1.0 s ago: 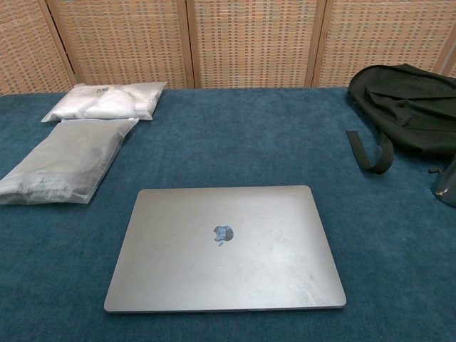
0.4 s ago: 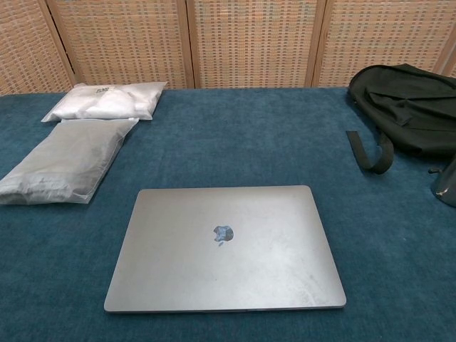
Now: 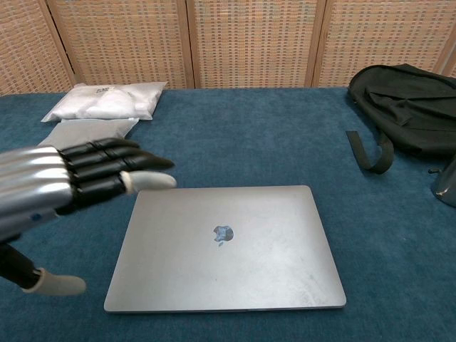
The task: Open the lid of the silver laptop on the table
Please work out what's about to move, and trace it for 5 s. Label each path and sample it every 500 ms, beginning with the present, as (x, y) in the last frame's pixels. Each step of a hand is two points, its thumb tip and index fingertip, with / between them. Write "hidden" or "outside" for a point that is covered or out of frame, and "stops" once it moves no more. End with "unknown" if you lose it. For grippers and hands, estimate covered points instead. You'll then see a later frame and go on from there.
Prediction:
silver laptop: (225, 249) (225, 249) (225, 249) (225, 249) (227, 244) (232, 232) (234, 207) (230, 194) (227, 193) stops
left hand: (84, 286)/(175, 182) (180, 324)/(279, 247) (222, 316)/(314, 244) (231, 319)/(320, 244) (235, 311)/(319, 237) (247, 277)/(317, 221) (251, 211)/(302, 152) (248, 173)/(286, 110) (242, 165)/(279, 101) (235, 160)/(271, 97) (231, 161)/(266, 99)
right hand: outside outside outside outside outside outside outside outside (412, 190)/(357, 166) (349, 188)/(299, 189) (321, 208)/(278, 212)

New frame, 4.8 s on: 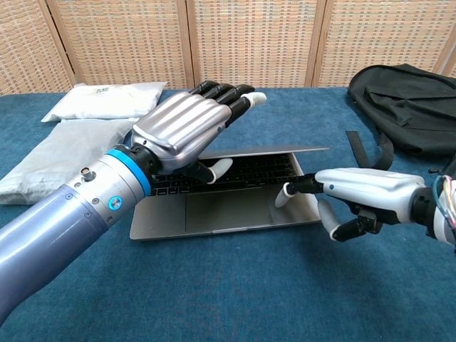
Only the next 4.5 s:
silver laptop: (224, 193) (224, 193) (224, 193) (224, 172) (222, 153) (220, 143) (219, 140) stops
left hand: (231, 160)/(266, 98) (232, 162)/(267, 100) (223, 162)/(256, 103) (205, 128)/(230, 68) (187, 95)/(208, 37) (176, 77)/(193, 17) (169, 67)/(181, 8) (167, 62)/(177, 4) (163, 32)/(175, 1) (80, 15)/(86, 0)
right hand: (321, 202)/(277, 205) (321, 217)/(280, 222) (327, 219)/(287, 223) (331, 220)/(291, 224) (332, 220)/(293, 225) (330, 219)/(292, 224) (331, 218)/(293, 223) (336, 216)/(296, 221) (350, 172)/(306, 172) outside

